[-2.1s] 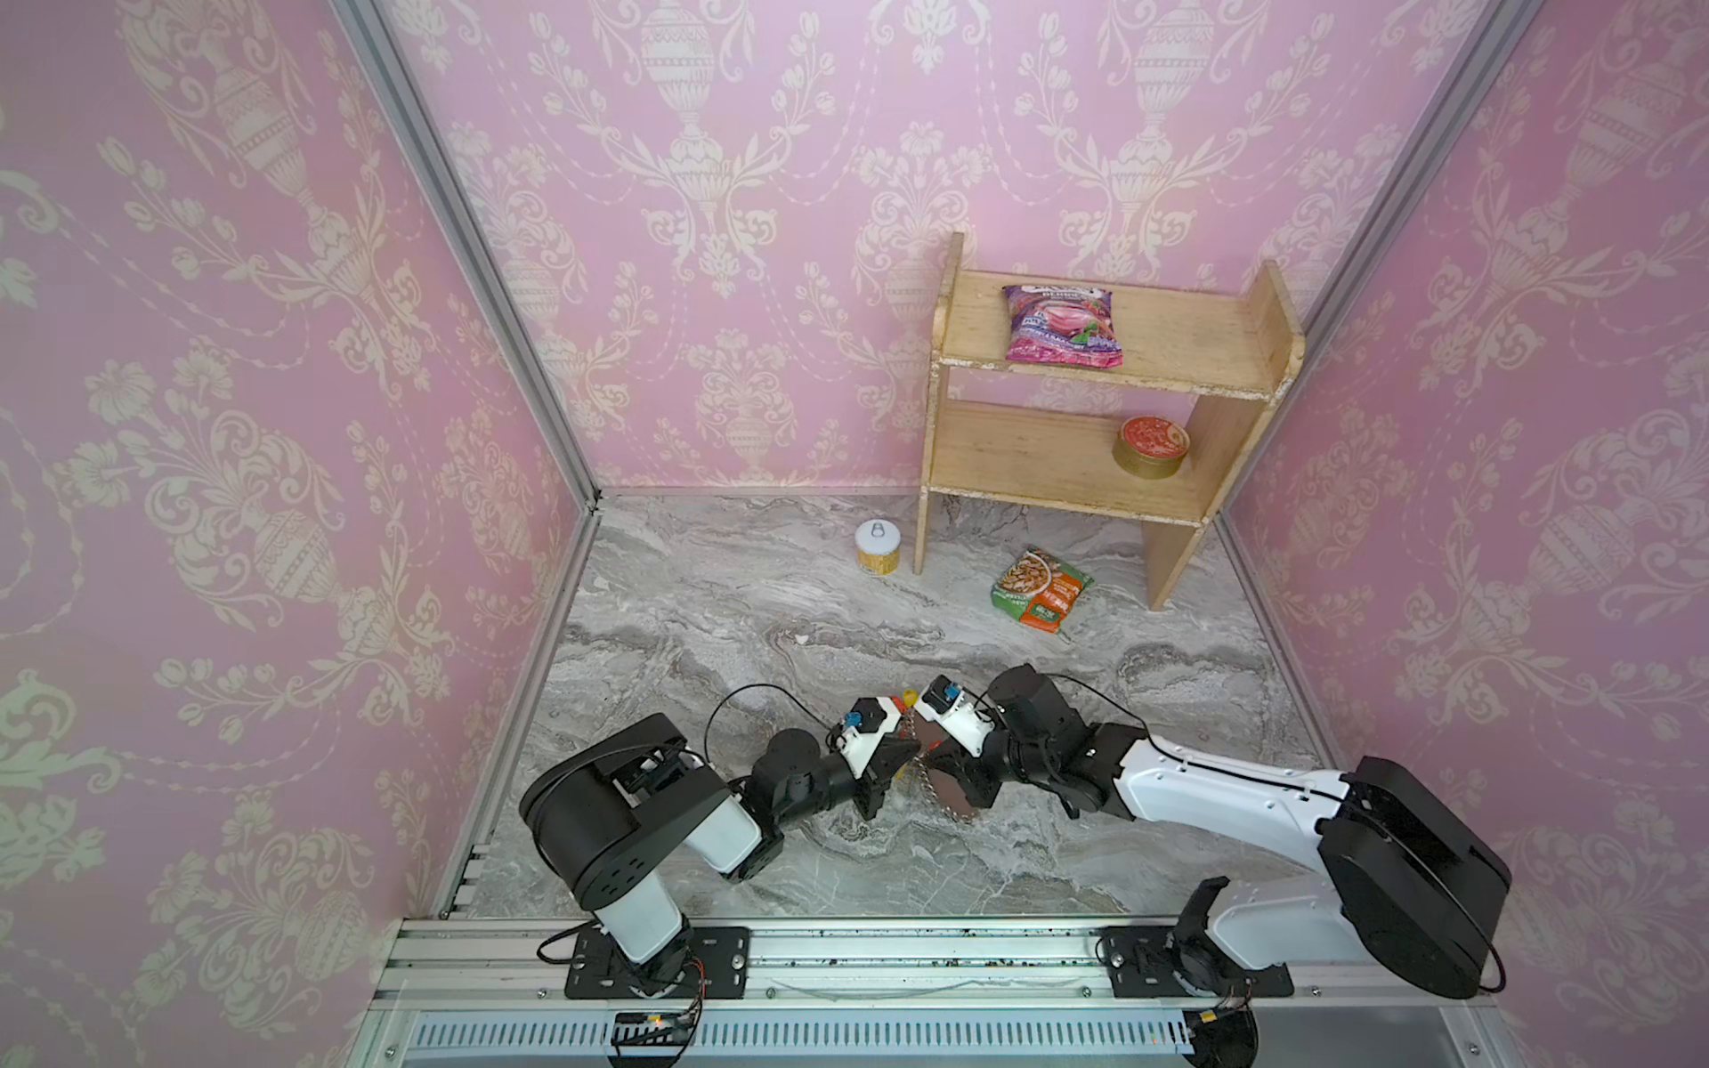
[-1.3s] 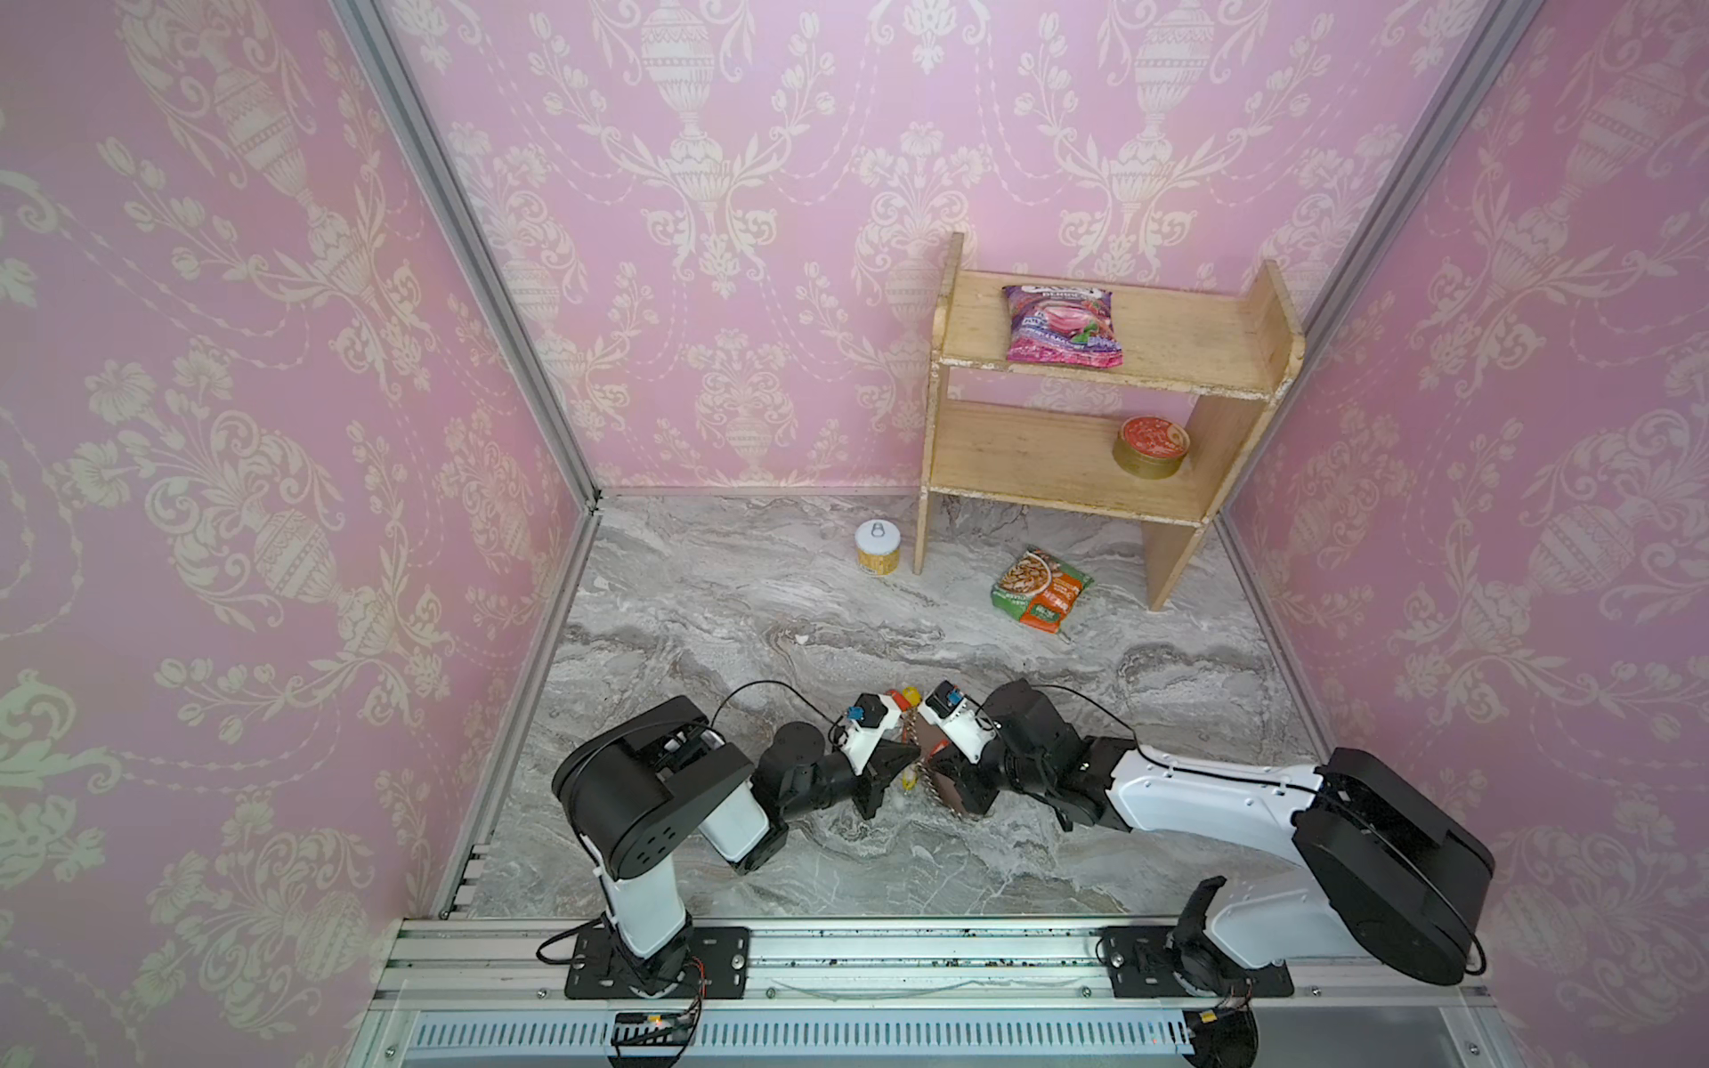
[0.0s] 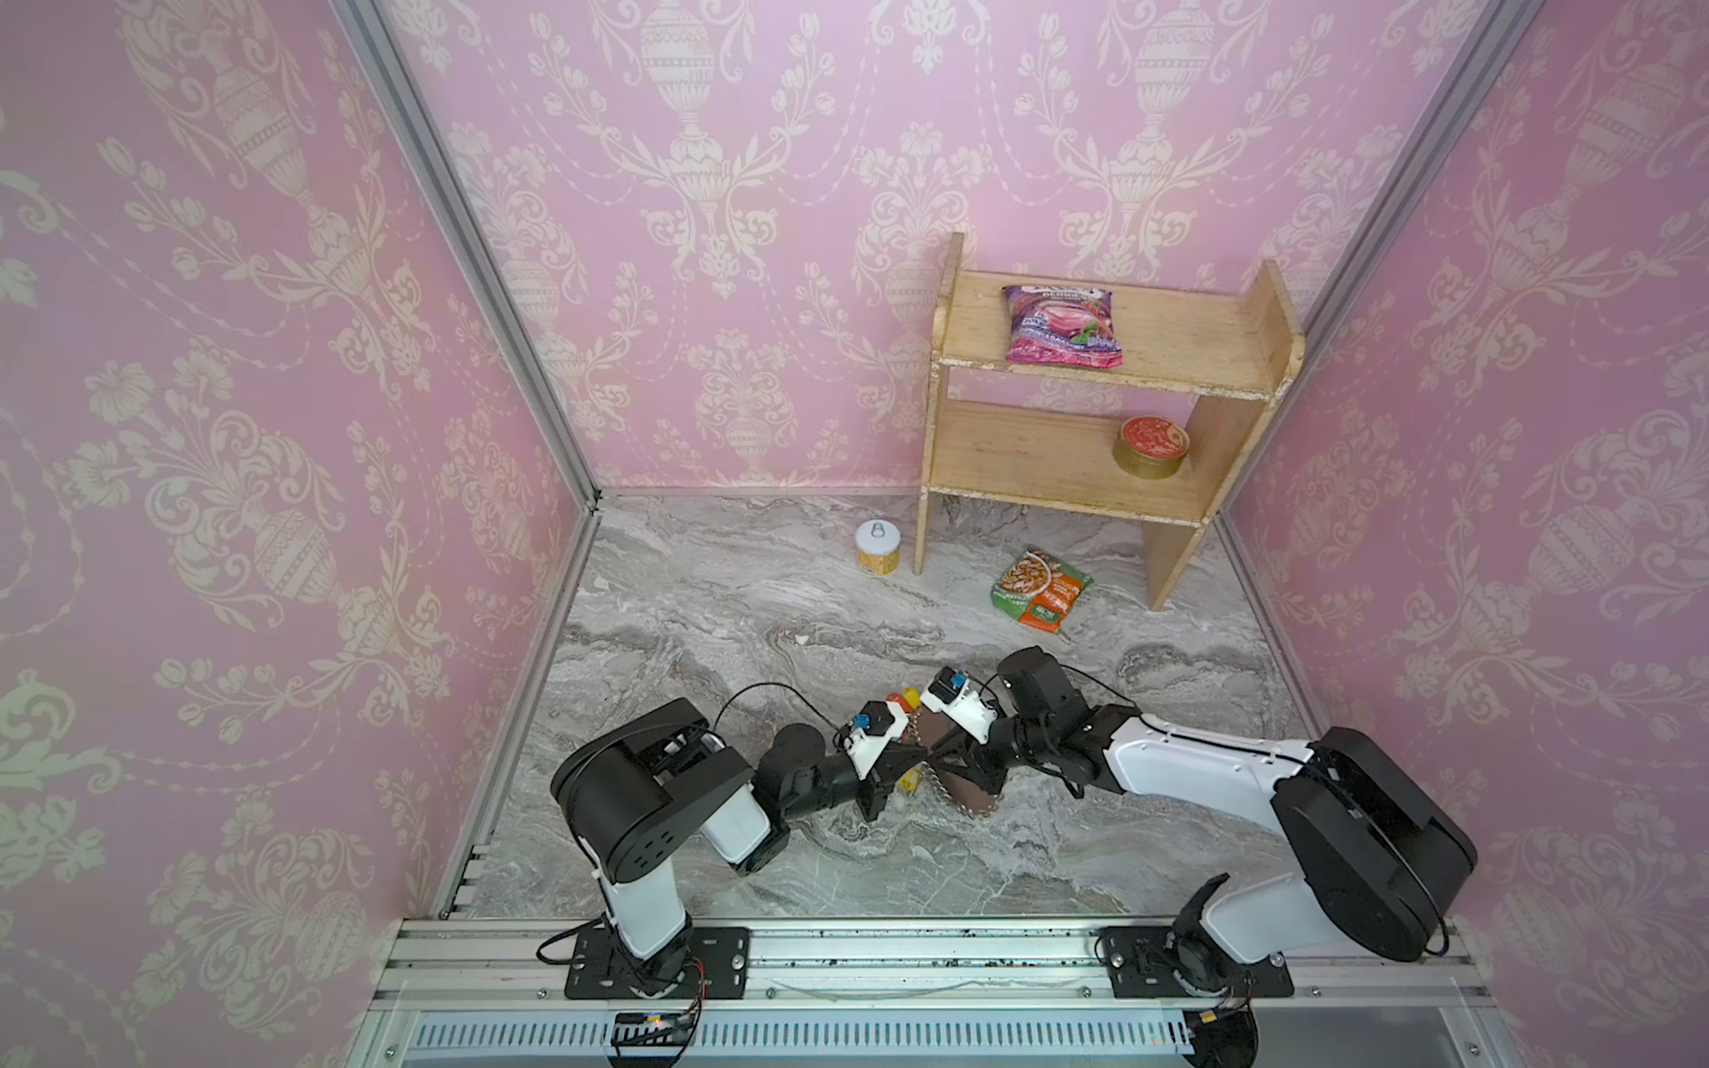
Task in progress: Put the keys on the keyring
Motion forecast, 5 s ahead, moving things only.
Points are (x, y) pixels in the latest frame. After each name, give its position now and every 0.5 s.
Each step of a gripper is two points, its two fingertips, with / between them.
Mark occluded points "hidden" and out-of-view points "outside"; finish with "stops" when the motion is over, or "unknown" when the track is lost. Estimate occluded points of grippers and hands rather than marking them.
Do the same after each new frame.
robot's left gripper: (925, 753)/(925, 753) (924, 752)/(924, 753) (921, 747)/(924, 752) (903, 713)/(926, 741) (898, 737)/(913, 758) (919, 736)/(925, 749) stops

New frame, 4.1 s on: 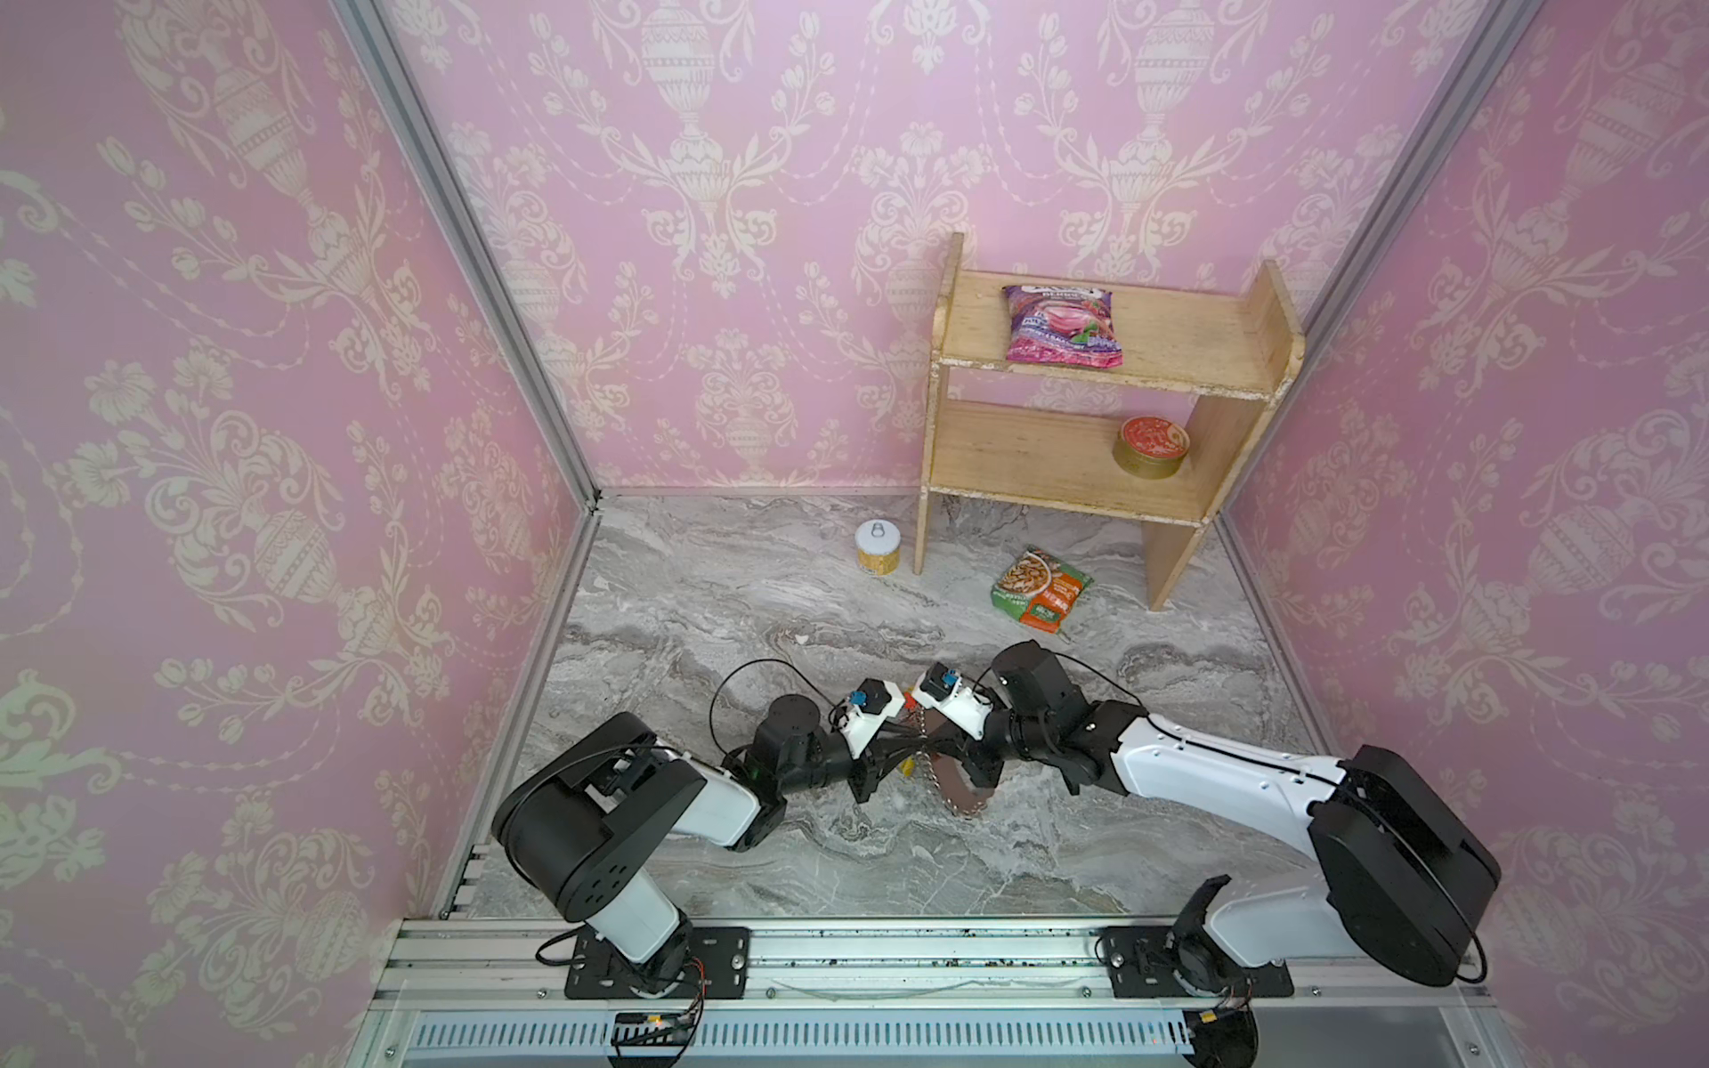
robot's right gripper: (927, 743)/(928, 743) (929, 742)/(929, 741) (932, 742)/(938, 730) (937, 731)/(943, 720) (932, 731)/(933, 731) (920, 734)/(921, 732) (940, 741)/(953, 726) (940, 744)/(963, 719) (921, 752)/(938, 726) stops

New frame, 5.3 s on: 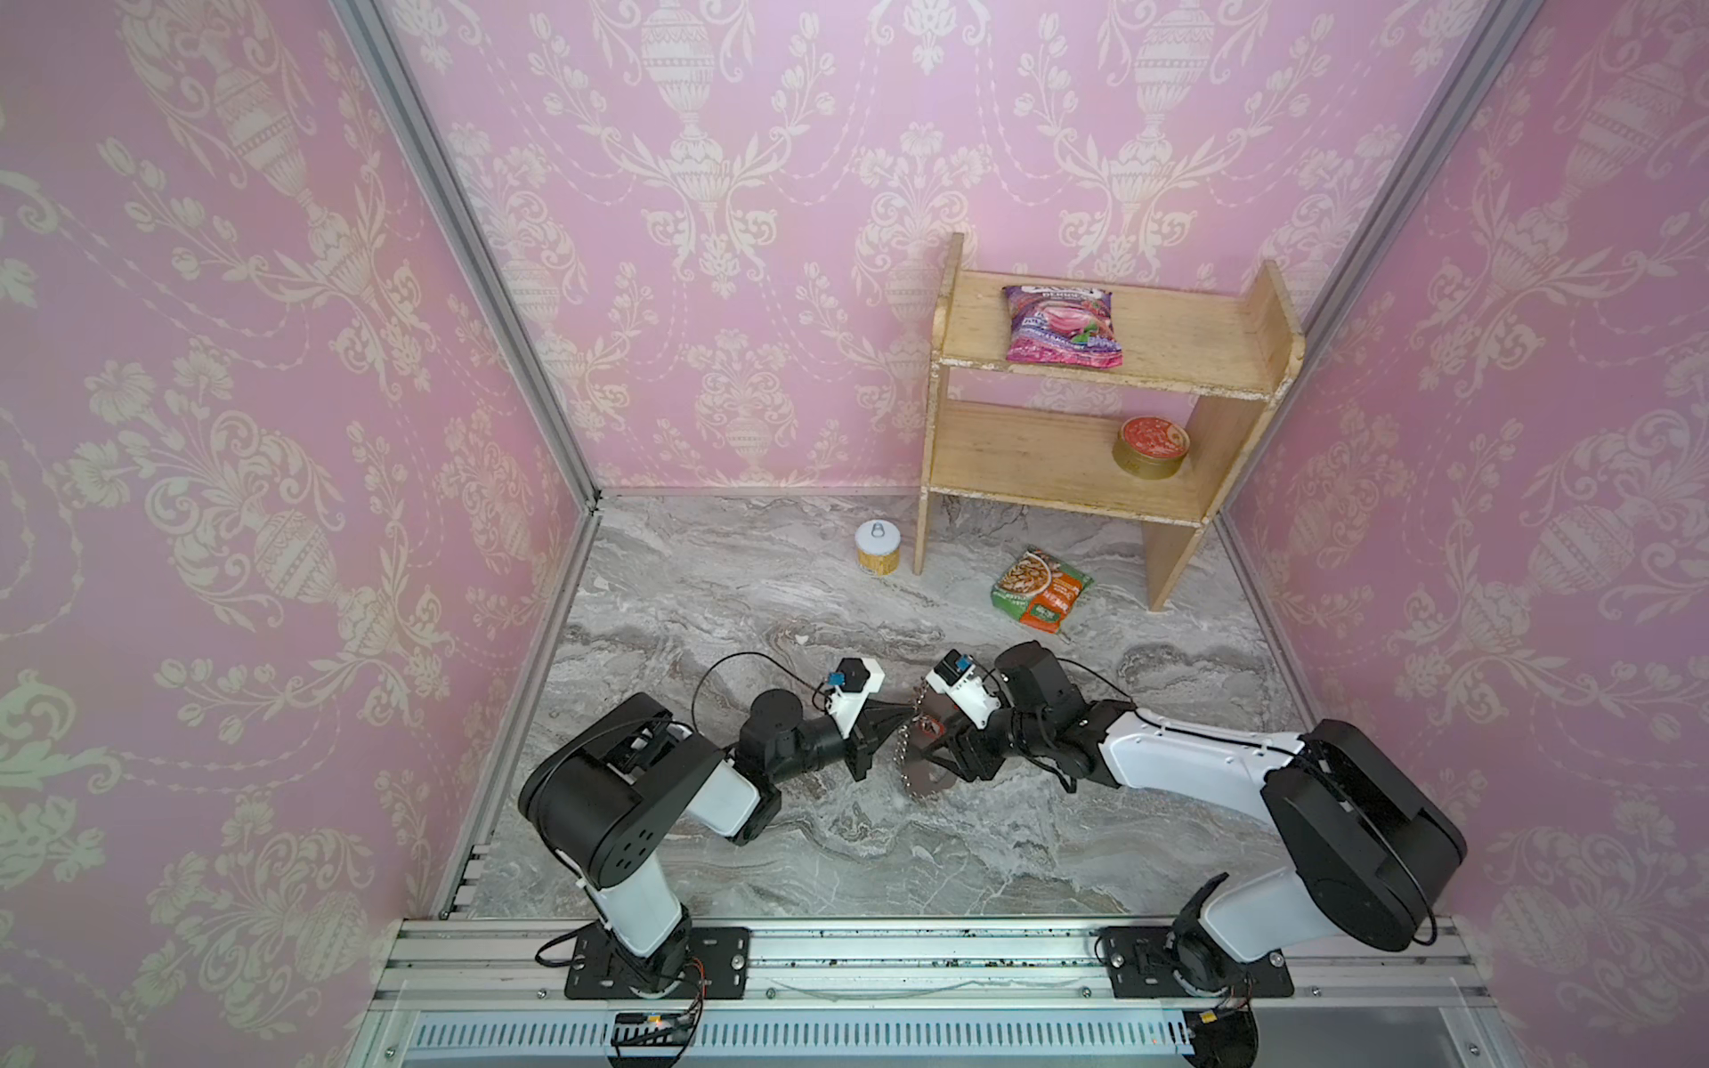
large metal keyring with colorful tagged keys: (929, 740) (929, 736) (933, 733) (937, 732) (941, 726) (941, 717) (936, 709) (928, 693) (922, 742) (935, 758) (940, 757)
robot's left gripper: (913, 711)/(913, 711) (910, 708)/(910, 708) (916, 716)/(916, 716) (917, 717)/(917, 718) (917, 718)/(918, 718) (919, 717)/(920, 717) (911, 696)/(926, 722) (874, 678)/(903, 717) (838, 688)/(875, 727) (834, 693)/(872, 733) (808, 686)/(858, 724)
robot's right gripper: (924, 753)/(945, 727) (926, 742)/(932, 734) (944, 720)/(947, 716) (944, 731)/(944, 730) (948, 726)/(948, 726) (956, 716)/(957, 715) (959, 695)/(959, 694) (961, 665)/(962, 664) (950, 710)/(950, 710) (994, 742)/(998, 739) (1014, 722)/(1060, 707)

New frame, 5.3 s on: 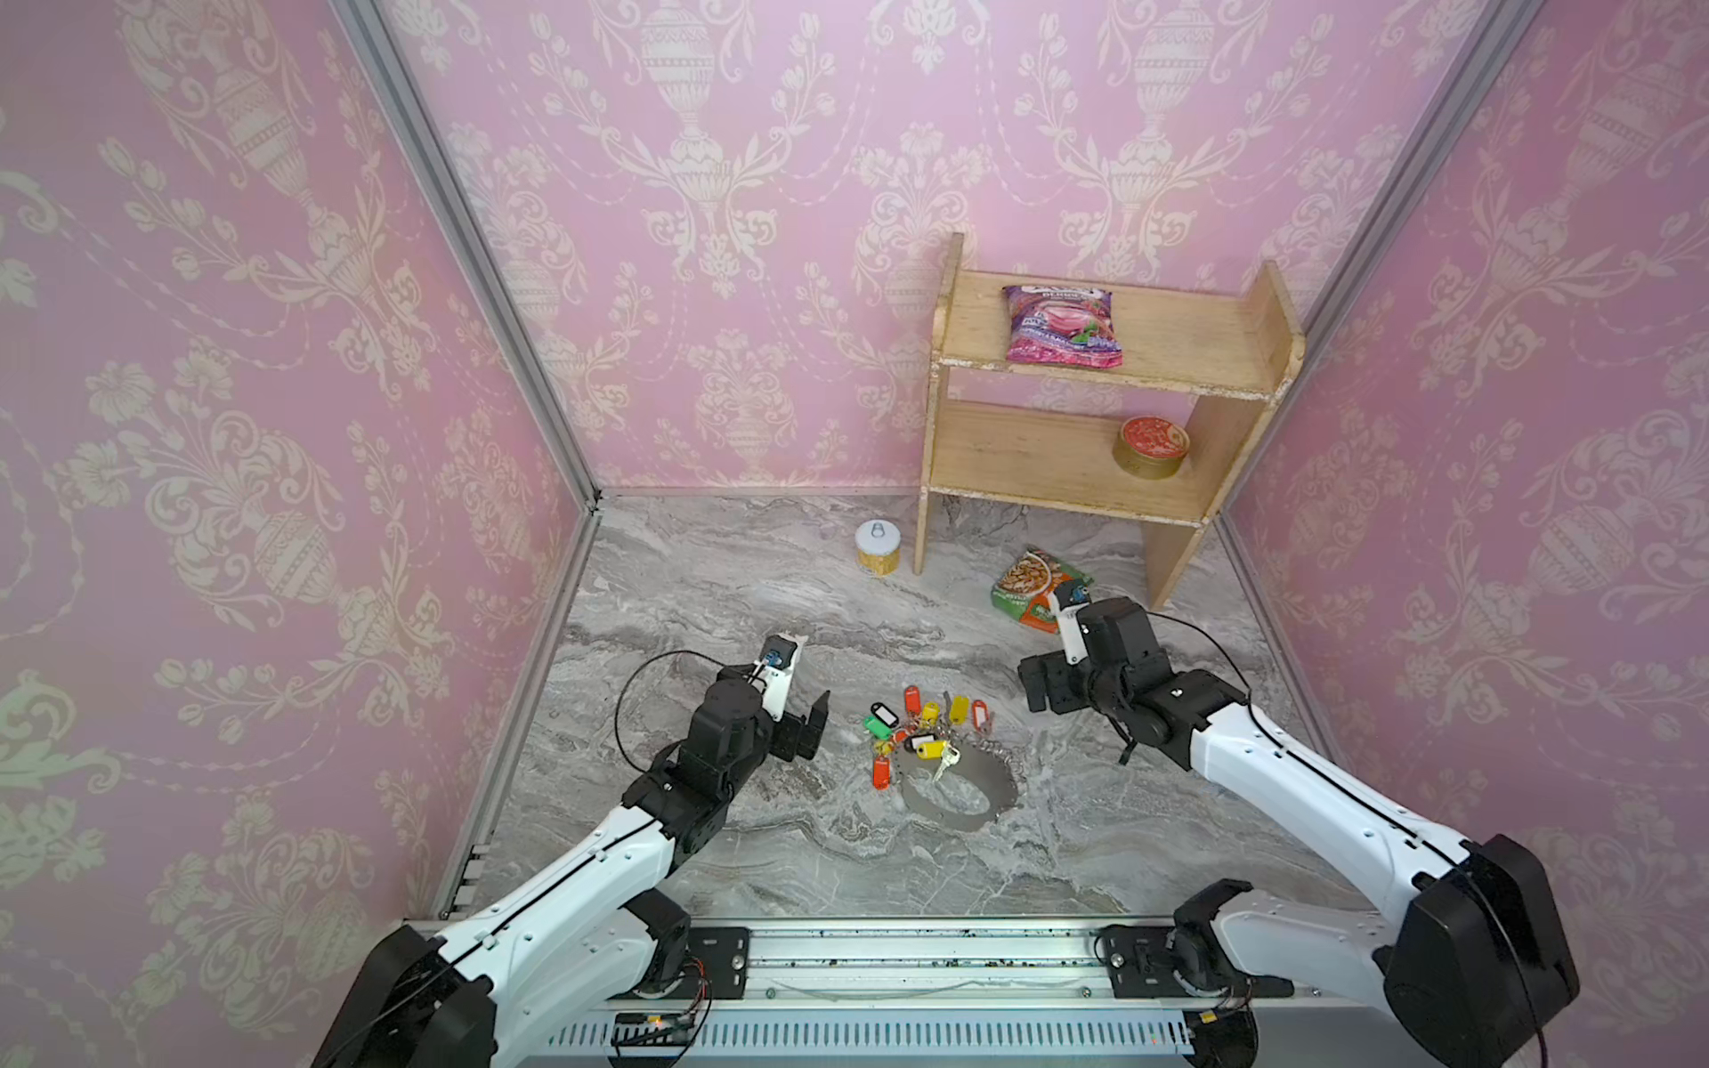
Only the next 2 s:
robot's left gripper: (765, 667)/(826, 695) (697, 639)/(764, 649) (669, 646)/(736, 649) stops
robot's right gripper: (1021, 670)/(1085, 655) (1071, 632)/(1137, 627) stops

